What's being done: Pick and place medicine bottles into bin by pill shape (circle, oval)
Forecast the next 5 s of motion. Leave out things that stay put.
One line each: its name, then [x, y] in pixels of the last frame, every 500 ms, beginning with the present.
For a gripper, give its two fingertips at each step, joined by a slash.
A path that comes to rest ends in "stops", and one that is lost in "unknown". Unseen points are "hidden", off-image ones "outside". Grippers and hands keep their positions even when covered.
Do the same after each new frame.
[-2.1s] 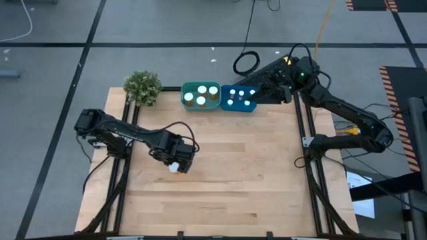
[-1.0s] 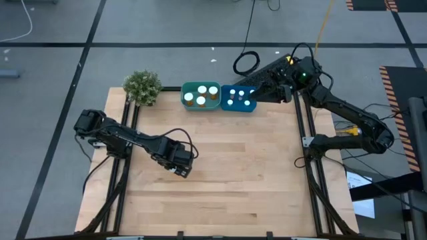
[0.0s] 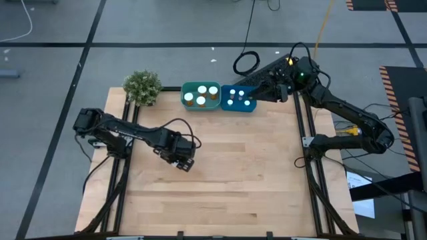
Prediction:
orange pill bottle with white cap: [176, 165] [177, 159] [178, 152] [181, 137] [185, 115] [191, 90] [199, 80] [203, 87] [207, 95] [207, 95] [208, 98]
robot's left gripper: [174, 161]/[182, 166] [176, 155]/[184, 160] [177, 150]/[185, 155] [179, 140]/[185, 144] [186, 112]/[192, 117] [182, 85]/[189, 89] [196, 75]/[202, 79] [205, 88]/[210, 93] [207, 92]/[213, 97] stops

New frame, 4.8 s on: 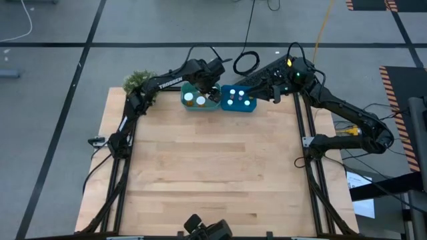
robot's left gripper: [207, 93]/[214, 98] [208, 96]/[214, 101] [208, 98]/[214, 103] [207, 99]/[213, 105] [207, 98]/[213, 104] [204, 91]/[212, 98] [205, 88]/[212, 93] [200, 80]/[204, 83] [187, 78]/[187, 78] [188, 81]/[188, 81] [195, 97]/[195, 97]
robot's right gripper: [248, 93]/[246, 91] [248, 93]/[246, 91] [248, 92]/[247, 90] [249, 91]/[247, 89] [249, 91]/[247, 89] [249, 91]/[247, 89] [249, 91]/[247, 89] [248, 90]/[248, 90] [251, 84]/[251, 84] [259, 88]/[259, 88] [272, 96]/[272, 96]

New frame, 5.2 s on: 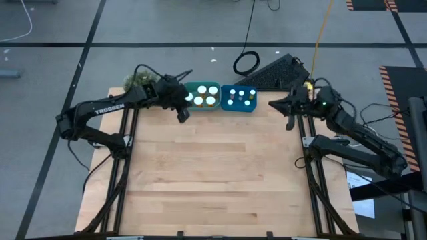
robot's left gripper: [192, 104]/[192, 105] [192, 125]/[192, 125] [184, 135]/[184, 135] [179, 138]/[179, 138] [176, 136]/[176, 136] [176, 135]/[176, 135] [176, 137]/[176, 137] [171, 139]/[171, 139] [169, 137]/[169, 137] [168, 133]/[168, 133] [169, 140]/[169, 140]
robot's right gripper: [269, 102]/[269, 102] [265, 114]/[265, 114] [264, 124]/[264, 124] [266, 127]/[266, 127] [267, 135]/[267, 135] [269, 138]/[269, 138] [268, 140]/[268, 140] stops

